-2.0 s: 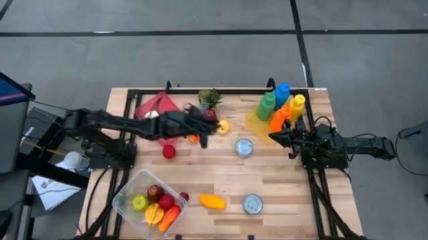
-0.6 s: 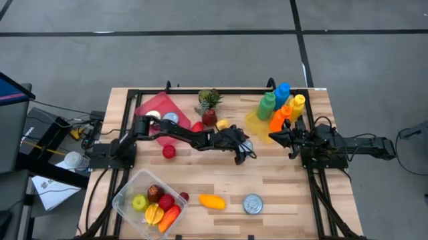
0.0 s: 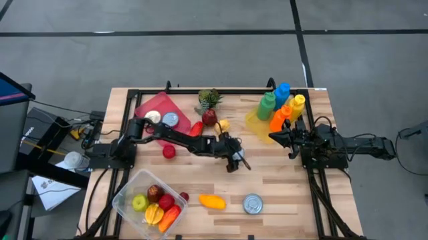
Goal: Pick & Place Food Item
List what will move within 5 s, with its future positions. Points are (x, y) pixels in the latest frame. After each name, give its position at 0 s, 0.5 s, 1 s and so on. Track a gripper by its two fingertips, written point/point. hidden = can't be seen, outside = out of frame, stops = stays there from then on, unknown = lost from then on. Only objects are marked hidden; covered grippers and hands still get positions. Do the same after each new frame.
silver tin can with green label: (236, 153) hidden hidden (207, 164) (207, 164) (207, 165) (204, 162) (199, 158) (194, 155) (189, 153) (189, 156)
robot's left gripper: (234, 149)/(238, 163) (213, 156)/(218, 170) (201, 145)/(208, 158) (197, 150)/(204, 159) (200, 158)/(202, 161) (200, 159)/(200, 159) (194, 155)/(194, 155) (194, 152)/(194, 152) (189, 143)/(189, 143) (175, 128)/(175, 128) (173, 127)/(173, 127)

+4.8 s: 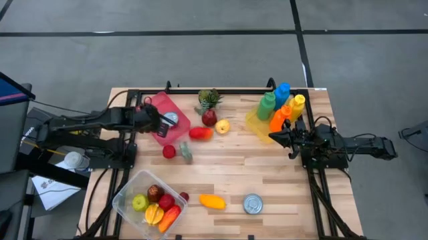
silver tin can with green label: (186, 152) (193, 163) (200, 175) (205, 181) (207, 173) (210, 165) hidden hidden hidden hidden hidden
robot's left gripper: (160, 124)/(160, 124) (198, 145)/(198, 146) (208, 167)/(203, 182) (211, 178)/(203, 192) (211, 180)/(204, 191) (215, 174)/(213, 180) (180, 126)/(183, 132) (161, 128)/(165, 133) (162, 128)/(166, 134) (161, 126)/(165, 131) (161, 127)/(166, 135)

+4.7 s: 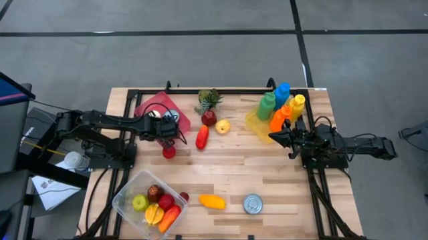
robot's left gripper: (161, 125)/(165, 130) (162, 131)/(168, 142) (176, 129)/(182, 139) (225, 137)/(227, 151) (240, 162)/(239, 178) (207, 130)/(209, 142) (160, 111)/(160, 113) (148, 108)/(148, 108) (147, 109)/(147, 109) stops
robot's right gripper: (269, 135)/(269, 135) (269, 135)/(269, 135) (269, 135)/(269, 135) (269, 135)/(269, 135) (269, 135)/(269, 135) (269, 135)/(269, 135) (271, 133)/(271, 133) (277, 131)/(275, 131) (267, 154)/(265, 142) (261, 194)/(263, 180) (253, 199)/(254, 187)

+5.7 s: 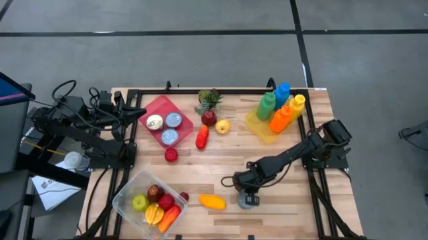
silver tin can with blue label: (247, 200) (221, 161) (218, 154) (216, 147) (214, 143) (213, 143) (213, 142) (211, 139) (209, 136) (193, 128) (171, 149)
round red fruit: (171, 155) (171, 155) (171, 155) (171, 155) (171, 155) (171, 155) (171, 155) (171, 155) (171, 155) (171, 155) (155, 169)
robot's left gripper: (148, 111)/(148, 111) (148, 109)/(148, 109) (152, 113)/(152, 113) (182, 140)/(183, 144) (185, 136)/(187, 145) (184, 132)/(187, 141) (184, 130)/(187, 138) (184, 130)/(187, 138) (182, 125)/(186, 132) (174, 118)/(178, 125) (168, 116)/(171, 123)
robot's right gripper: (248, 188)/(248, 188) (223, 157)/(223, 157) (218, 131)/(218, 131) (222, 148)/(222, 141) (219, 151)/(217, 141) (216, 149)/(214, 140) (217, 153)/(216, 149) (218, 151)/(218, 151) (212, 143)/(212, 143) (192, 131)/(192, 131) (173, 136)/(173, 136)

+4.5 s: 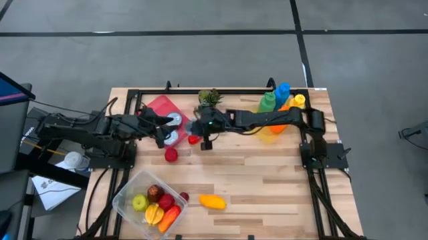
silver tin can with blue label: (193, 128) (171, 149) (150, 169) (142, 177) (142, 177) (143, 176) (148, 172) (155, 167) (164, 155) hidden hidden
round red fruit: (171, 155) (155, 169) (138, 184) (132, 190) stops
robot's left gripper: (174, 118)/(178, 125) (168, 116)/(171, 123) (160, 144)/(163, 149) (149, 161)/(155, 169) (146, 167)/(155, 177) (142, 172)/(149, 181) (140, 174)/(146, 182) (147, 175)/(150, 179) (169, 143)/(173, 147) (165, 109)/(169, 113) (162, 106)/(165, 110)
robot's right gripper: (192, 131)/(192, 131) (173, 136)/(173, 136) (200, 125)/(200, 125) (228, 109)/(228, 109) (243, 105)/(243, 105) (247, 107)/(247, 107) (250, 102)/(250, 102) (257, 100)/(257, 100) (287, 97)/(287, 97) (265, 122)/(265, 122) (263, 123)/(263, 123)

